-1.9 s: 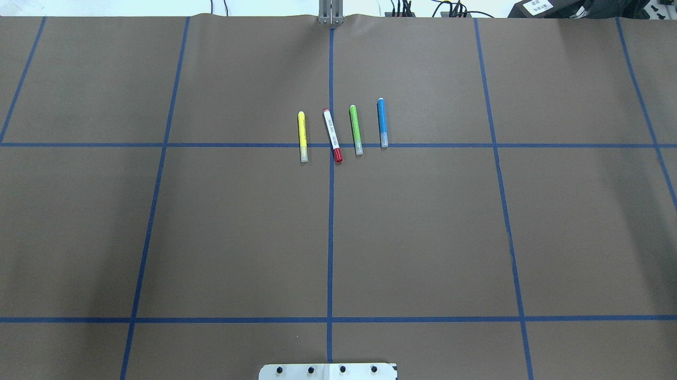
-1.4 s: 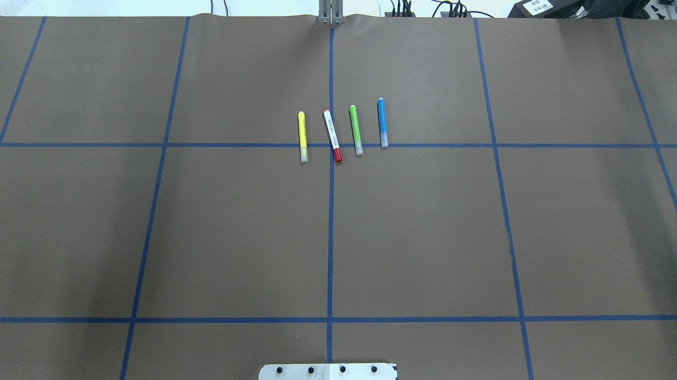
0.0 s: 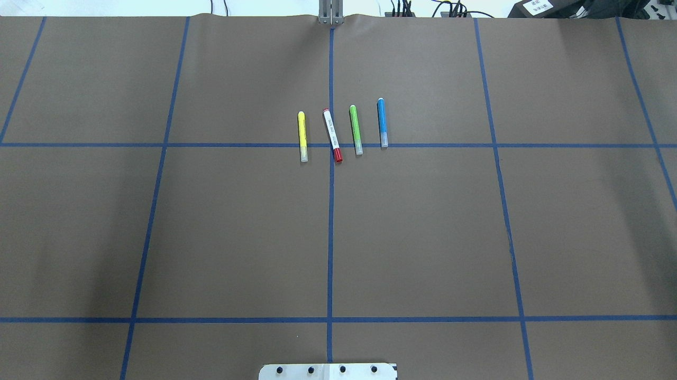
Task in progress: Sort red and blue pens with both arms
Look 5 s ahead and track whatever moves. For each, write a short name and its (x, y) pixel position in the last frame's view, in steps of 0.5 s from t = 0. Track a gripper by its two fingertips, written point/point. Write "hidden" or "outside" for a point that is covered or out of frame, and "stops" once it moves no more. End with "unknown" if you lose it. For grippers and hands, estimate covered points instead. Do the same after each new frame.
robot's left gripper: outside outside outside outside outside outside outside outside (39, 87)/(80, 82) (143, 114)/(186, 105) (222, 141)/(266, 132)
robot's right gripper: outside outside outside outside outside outside outside (670, 101)/outside (645, 95)/outside (618, 90)/(659, 91) (607, 93)/(647, 95)

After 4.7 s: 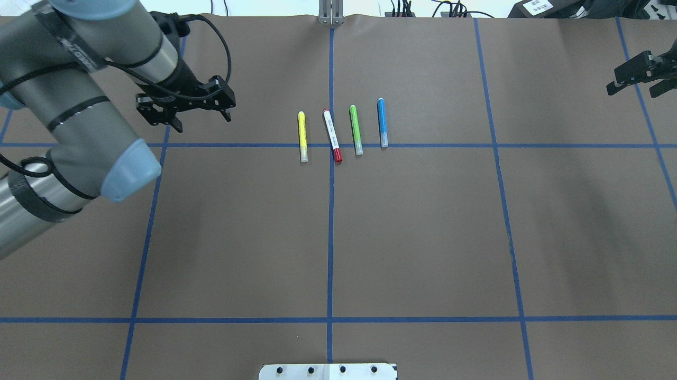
robot's left gripper: (184, 129)/(227, 119) (257, 143)/(300, 136) (299, 148)/(338, 142) (311, 158)/(343, 152) (318, 153)/(343, 148) (326, 150)/(346, 145) (329, 150)/(344, 146) (333, 156)/(346, 153) (334, 158)/(347, 156) stops

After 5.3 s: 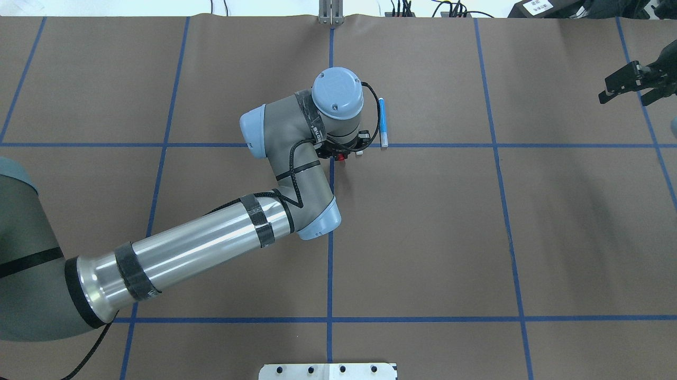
white pen with red cap: (334, 135) (322, 127) (302, 119) (219, 116) (137, 113) (59, 113) (20, 122) hidden hidden hidden hidden
robot's left gripper: (339, 158)/(346, 156) (340, 150)/(347, 148) (306, 144)/(313, 143) (226, 141)/(234, 141) (131, 140)/(141, 139) (48, 140)/(58, 139) outside outside outside outside outside

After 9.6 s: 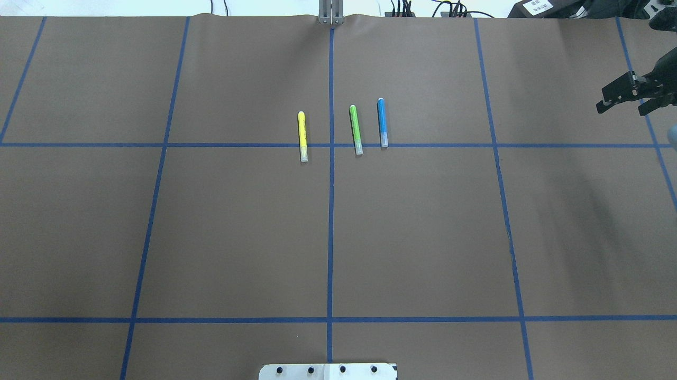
robot's right gripper: (600, 111)/(639, 112) (601, 112)/(640, 114) (601, 113)/(641, 115) (602, 113)/(641, 115) (601, 113)/(641, 115) (601, 112)/(640, 114) (600, 111)/(639, 113) (598, 109)/(637, 111) (594, 104)/(633, 105) (556, 89)/(596, 94) (487, 87)/(527, 93)

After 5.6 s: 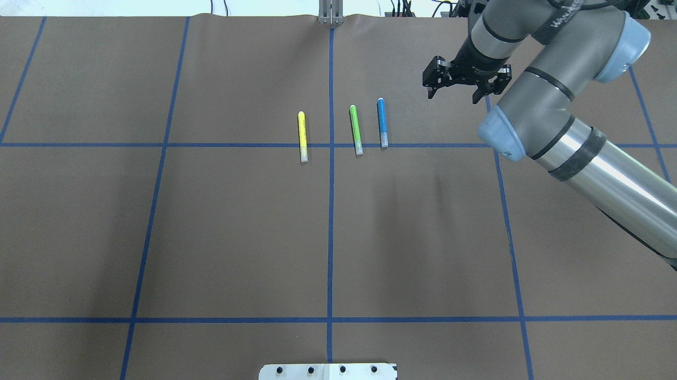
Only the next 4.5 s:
robot's right gripper: (431, 96)/(472, 101) (404, 98)/(444, 102) (387, 119)/(426, 120) (379, 135)/(414, 135) (374, 135)/(404, 135) (374, 144)/(394, 144) (380, 145)/(392, 145) stops

